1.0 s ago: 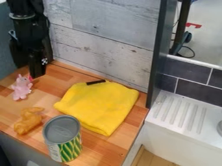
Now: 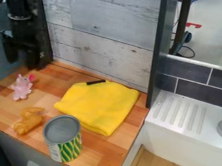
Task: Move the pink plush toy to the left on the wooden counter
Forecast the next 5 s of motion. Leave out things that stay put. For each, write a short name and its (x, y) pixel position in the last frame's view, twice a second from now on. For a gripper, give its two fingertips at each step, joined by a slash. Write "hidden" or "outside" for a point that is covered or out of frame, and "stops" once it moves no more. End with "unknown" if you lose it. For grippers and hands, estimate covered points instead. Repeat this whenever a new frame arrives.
pink plush toy: (22, 88) (22, 88) (22, 88) (20, 86) (17, 84) (13, 81) (3, 87) (2, 91) (2, 99) (2, 100) (3, 102)
black robot gripper: (32, 68)/(12, 62) (28, 74)/(8, 70) (25, 81)/(3, 77) (21, 83)/(2, 80) (17, 83)/(2, 79) (13, 82)/(1, 79) (2, 90)/(0, 86) (0, 95)/(0, 90) (1, 102)/(0, 97) (3, 101)/(0, 95) (11, 96)/(0, 88)

